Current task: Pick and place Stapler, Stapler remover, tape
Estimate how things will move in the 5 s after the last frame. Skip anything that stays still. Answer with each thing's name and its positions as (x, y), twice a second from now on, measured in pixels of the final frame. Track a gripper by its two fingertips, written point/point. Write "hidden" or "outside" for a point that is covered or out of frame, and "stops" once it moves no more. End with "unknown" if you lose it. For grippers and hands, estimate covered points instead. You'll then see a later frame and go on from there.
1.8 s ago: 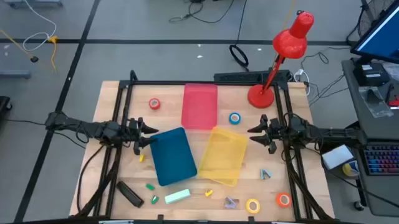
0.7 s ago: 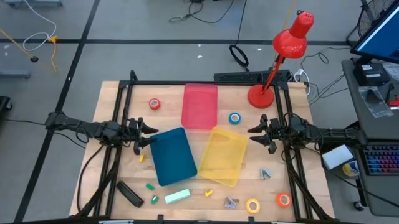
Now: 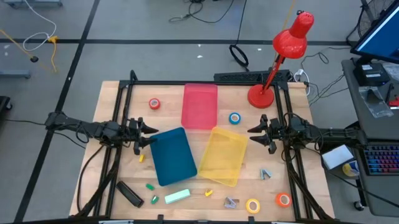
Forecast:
robot's left gripper: (159, 131)/(158, 139) (159, 131)/(159, 139) (159, 131)/(158, 139) (152, 132)/(146, 139) (170, 158)/(170, 163) (141, 192)/(150, 193) (123, 202)/(133, 202) (133, 196)/(142, 197) (137, 195)/(146, 193) (125, 204)/(136, 202) (121, 200)/(131, 197)
robot's right gripper: (249, 138)/(248, 132) (249, 135)/(248, 130) (250, 134)/(248, 130) (249, 130)/(248, 127) stops

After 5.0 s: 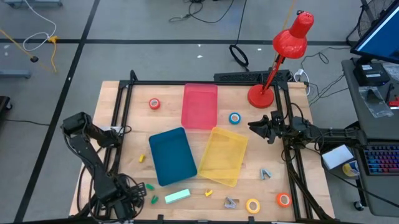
robot's left gripper: (121, 200)/(131, 197) (122, 196)/(132, 192) (118, 195)/(128, 190) (115, 194)/(125, 189) (117, 191)/(126, 187) (119, 187)/(129, 183) (120, 186)/(129, 182) (125, 182)/(135, 179) (128, 179)/(138, 177) stops

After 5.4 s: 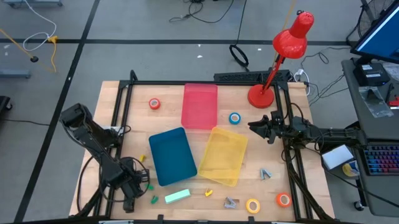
black stapler: (129, 197) (129, 193) (152, 170) (173, 137) (182, 110) (192, 101) (198, 101) (196, 104) (194, 106) stops
robot's left gripper: (127, 179)/(134, 179) (134, 176)/(140, 176) (159, 157)/(164, 156) (183, 122)/(186, 123) (182, 94)/(186, 93) (194, 85)/(199, 84) (197, 91)/(203, 90) (196, 92)/(202, 91) (191, 94)/(198, 93) (193, 93)/(200, 93) (192, 100)/(198, 104)

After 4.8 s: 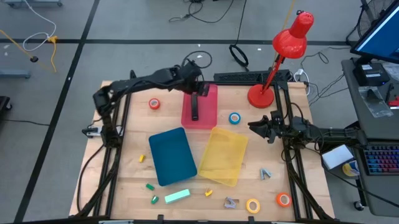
robot's left gripper: (197, 90)/(204, 92) (188, 117)/(194, 124) (189, 156)/(192, 164) (188, 179)/(192, 187) (180, 196)/(184, 204) (175, 202)/(179, 210) (176, 191)/(179, 200) (178, 188)/(181, 197) (177, 190)/(181, 200) stops

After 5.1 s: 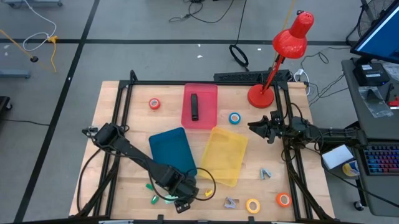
mint green stapler: (177, 197) (177, 197) (177, 197) (177, 197) (178, 196) (180, 185) (194, 130) (203, 99) (205, 102) (202, 103) (201, 104)
robot's left gripper: (179, 190)/(183, 202) (176, 192)/(180, 204) (176, 191)/(180, 203) (175, 193)/(179, 203) (177, 193)/(179, 198) (181, 183)/(184, 188) (199, 131)/(202, 134) (205, 96)/(209, 96) (206, 103)/(210, 103) (199, 104)/(203, 103) (199, 104)/(204, 104)

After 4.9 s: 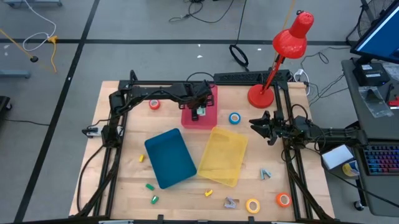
mint green stapler: (201, 104) (201, 104) (203, 106) (204, 108) (206, 109) (208, 110) stops
robot's left gripper: (199, 104)/(204, 104) (200, 104)/(204, 104) (201, 107)/(205, 107) (203, 107)/(207, 107) (205, 106)/(212, 106) (209, 107)/(215, 106) (198, 110)/(204, 113) (151, 144)/(160, 148) (131, 160)/(140, 163) (132, 157)/(140, 160) (134, 157)/(141, 161)

